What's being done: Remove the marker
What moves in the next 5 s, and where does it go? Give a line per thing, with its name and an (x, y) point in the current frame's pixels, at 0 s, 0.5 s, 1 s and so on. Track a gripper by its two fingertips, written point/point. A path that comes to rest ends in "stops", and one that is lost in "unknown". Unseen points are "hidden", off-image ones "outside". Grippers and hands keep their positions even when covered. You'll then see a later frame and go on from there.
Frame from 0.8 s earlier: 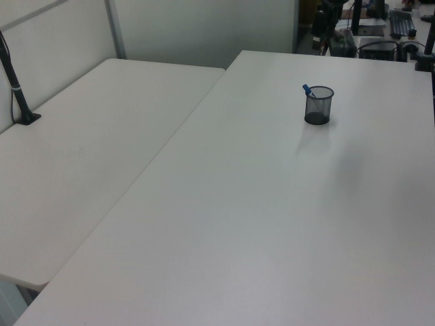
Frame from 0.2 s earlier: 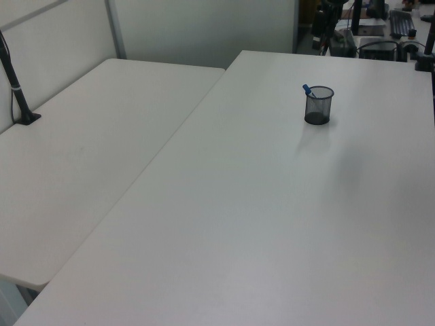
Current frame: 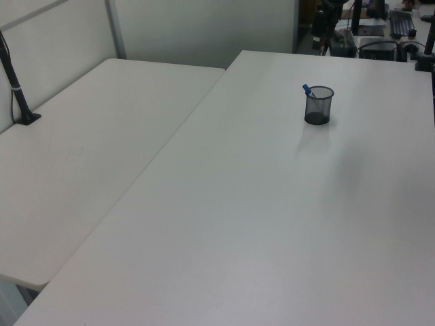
blue and white marker: (315, 102) (315, 102) (315, 102) (315, 102) (315, 98) (320, 69) (320, 87) (312, 120) (305, 146) (303, 151) (303, 152)
gripper: (328, 37)/(316, 49) (328, 35)/(322, 47) (324, 52)/(321, 68) (312, 78)/(305, 93) (303, 90)/(301, 93) (306, 53)/(304, 55) (305, 67)/(303, 69) (295, 114)/(293, 116) (288, 132)/(284, 136) (290, 107)/(277, 117) (327, 40)/(312, 47)

